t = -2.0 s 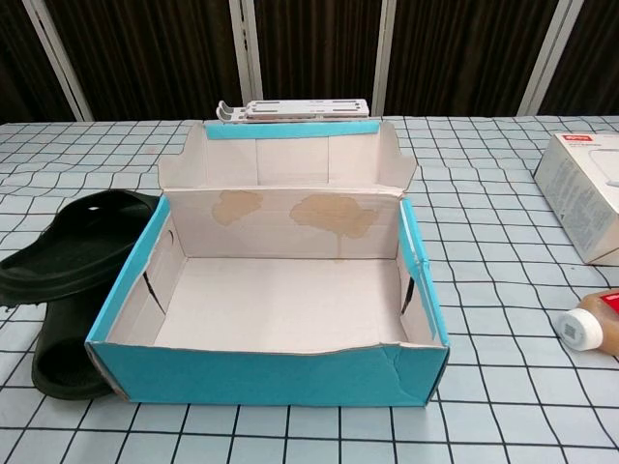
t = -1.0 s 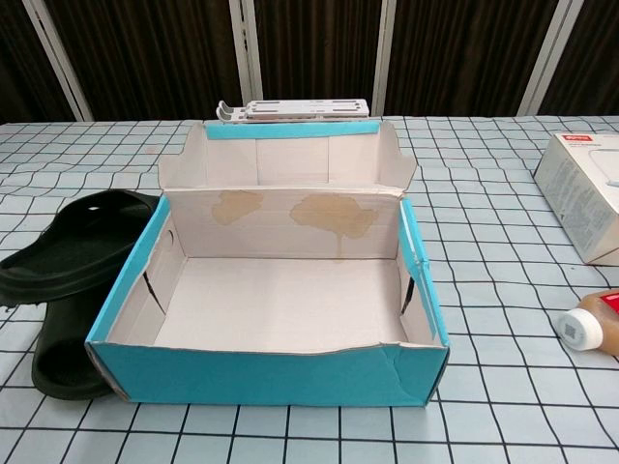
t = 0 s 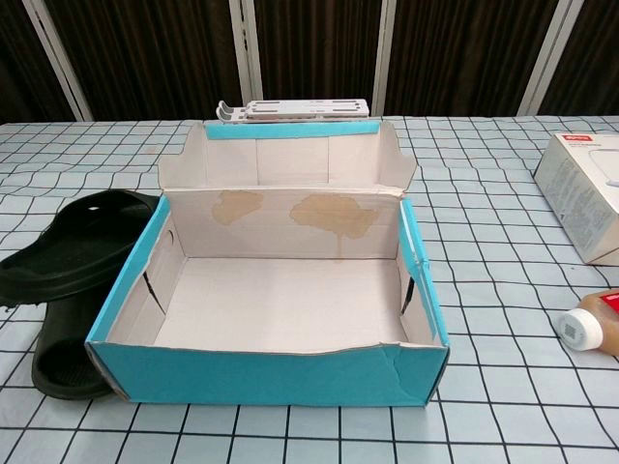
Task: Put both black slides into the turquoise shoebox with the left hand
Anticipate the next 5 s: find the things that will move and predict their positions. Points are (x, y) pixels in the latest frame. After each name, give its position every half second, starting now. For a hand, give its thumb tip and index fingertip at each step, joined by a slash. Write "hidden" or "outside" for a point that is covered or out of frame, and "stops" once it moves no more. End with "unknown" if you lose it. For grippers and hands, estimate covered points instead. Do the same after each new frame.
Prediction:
black slide sandal: (79, 246) (79, 246) (79, 246) (80, 246) (84, 251) (83, 249) (78, 245) (58, 232) (56, 155) (87, 40) (256, 52)
left robot hand: outside outside (86, 222)/(130, 160) (112, 237)/(151, 183) (122, 247)/(156, 199) (119, 240)/(146, 201) (100, 209)/(104, 191) (73, 187)/(86, 159) (57, 106)/(42, 83) (58, 3)/(34, 0) outside

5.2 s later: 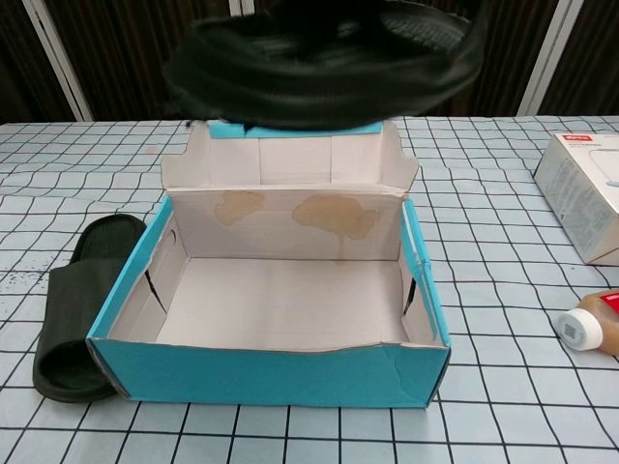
black slide sandal: (324, 56) (295, 208) (258, 247) (273, 258) (275, 249) (268, 240) (282, 245) (296, 257) (302, 258) stops
left robot hand: outside (372, 198)/(426, 121) (330, 239)/(397, 177) (339, 251)/(406, 202) (334, 243)/(403, 204) (321, 237)/(399, 211) (329, 232)/(432, 210) (328, 189)/(459, 137) (277, 182)/(383, 96) (180, 217)/(245, 116) (68, 257)/(110, 164)

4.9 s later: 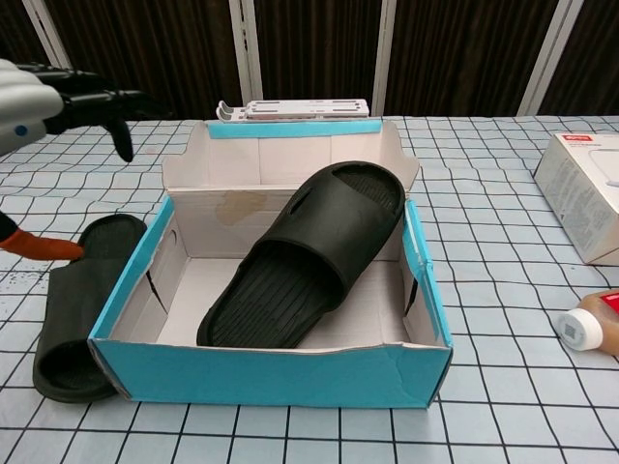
black slide sandal: (90, 307) (90, 307) (90, 307) (90, 307) (90, 307) (90, 307) (84, 300) (54, 263) (14, 90) (208, 116) (280, 242)
left robot hand: (82, 252)/(129, 160) (10, 274)/(36, 182) (17, 300)/(20, 200) (53, 332)/(52, 237) (80, 341)/(76, 250) (82, 349)/(78, 257) (73, 343)/(67, 254) (19, 308)/(27, 211) outside (145, 174)/(275, 29) (199, 244)/(313, 144)

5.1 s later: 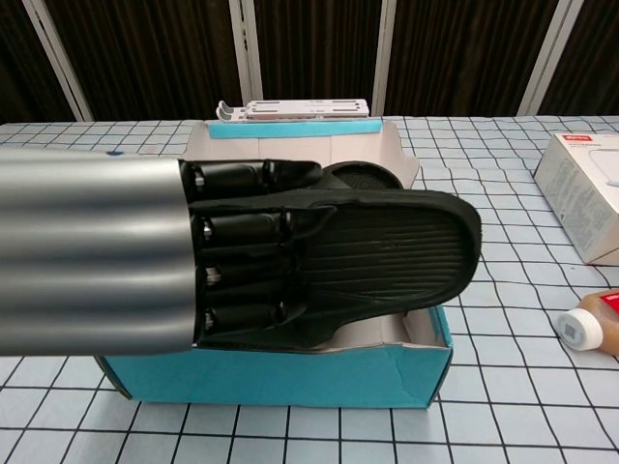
black slide sandal: (302, 258) (302, 258) (304, 259) (303, 261) (303, 263) (303, 263) (303, 263) (303, 263) (302, 264) (299, 269) (289, 287)
black slide sandal: (285, 269) (276, 263) (280, 280) (259, 300) (261, 298) (261, 298) (259, 298) (259, 298) (260, 303) (258, 320) (247, 341)
turquoise shoebox: (276, 271) (276, 271) (278, 272) (271, 277) (272, 276) (273, 276) (273, 276) (273, 276) (273, 277) (271, 280) (262, 288)
left robot hand: (213, 261)/(322, 173) (208, 256)/(315, 180) (213, 290)/(317, 228) (179, 309)/(282, 252) (168, 302)/(292, 207) (144, 247)/(276, 119) (138, 199)/(252, 52) (227, 223)/(261, 99) (320, 256)/(343, 148) (316, 291)/(338, 203) (308, 316)/(336, 236)

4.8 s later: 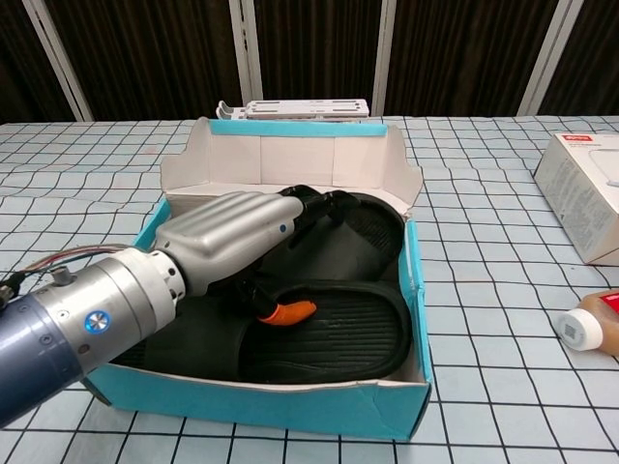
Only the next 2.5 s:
black slide sandal: (294, 278) (280, 303) (275, 296) (266, 289) stops
black slide sandal: (252, 334) (235, 354) (232, 341) (222, 329) stops
turquoise shoebox: (267, 283) (251, 298) (245, 293) (236, 287) stops
left robot hand: (315, 307)/(340, 221) (294, 332)/(327, 266) (291, 315)/(322, 243) (257, 276)/(293, 157) (215, 199)/(262, 61) outside

